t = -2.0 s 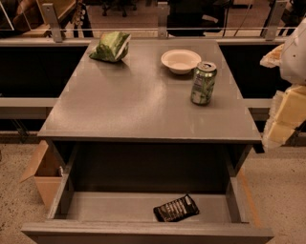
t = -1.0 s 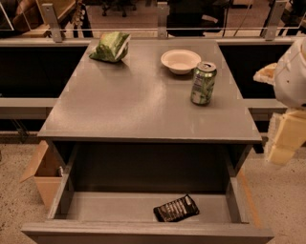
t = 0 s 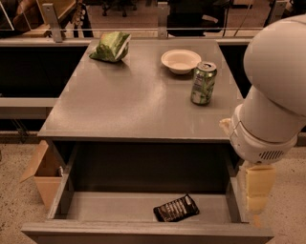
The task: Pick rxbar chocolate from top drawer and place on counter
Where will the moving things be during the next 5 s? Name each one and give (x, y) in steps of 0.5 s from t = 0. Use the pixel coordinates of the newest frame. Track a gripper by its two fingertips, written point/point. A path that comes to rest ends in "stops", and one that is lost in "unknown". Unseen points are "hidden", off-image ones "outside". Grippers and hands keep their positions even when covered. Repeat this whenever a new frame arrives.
robot gripper with yellow fingers: (220, 123)/(255, 213) (213, 127)/(247, 215) (195, 139)/(228, 221) (188, 145)/(221, 225) (181, 151)/(213, 227) (175, 155)/(209, 227) (170, 158)/(213, 224) (166, 161)/(214, 219) (164, 161)/(213, 212) (162, 163)/(212, 210) (159, 166)/(209, 213)

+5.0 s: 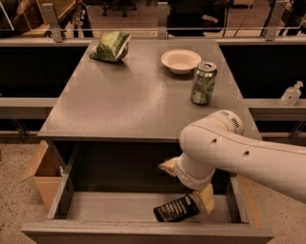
black chocolate rxbar: (176, 209) (176, 209) (176, 209) (176, 211) (176, 213) (176, 215) (176, 216) (176, 217) (176, 216) (176, 214) (175, 212)
grey drawer: (148, 198) (148, 198) (148, 198) (148, 200) (148, 202) (148, 203) stops
robot gripper with yellow fingers: (159, 166)/(209, 213) (154, 173)/(203, 219) (151, 178)/(198, 223) (151, 181)/(196, 225) (151, 184)/(195, 227) (153, 186)/(194, 228) (154, 186)/(194, 229) (154, 186)/(194, 230) (156, 188)/(192, 230) (162, 191)/(190, 225) (167, 194)/(188, 220)

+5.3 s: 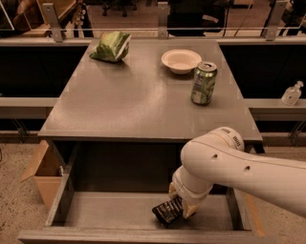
black chocolate rxbar: (174, 210) (177, 202) (182, 193) (181, 192) (177, 190) (172, 183) (166, 173) (163, 155) (161, 139) (158, 126) (156, 121)
robot gripper with yellow fingers: (171, 196)/(186, 217) (175, 188)/(190, 210) (180, 179)/(195, 203) (179, 177)/(194, 201) (175, 174)/(192, 198) (171, 166)/(189, 191) (166, 153)/(185, 179) (161, 135)/(183, 160) (158, 121)/(180, 143) (155, 111)/(176, 130) (153, 106)/(174, 125)

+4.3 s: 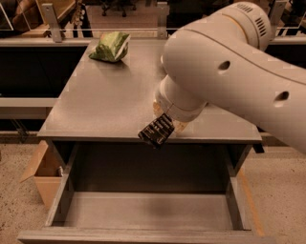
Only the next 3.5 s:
black chocolate rxbar: (159, 128) (157, 123) (154, 120) (152, 118) (149, 117) (152, 121) stops
robot gripper with yellow fingers: (156, 112)/(177, 132) (154, 108)/(175, 127) (151, 105)/(172, 124) (149, 104)/(168, 122) (146, 102)/(165, 120) (136, 92)/(178, 129) (135, 80)/(192, 132) (140, 77)/(195, 130)

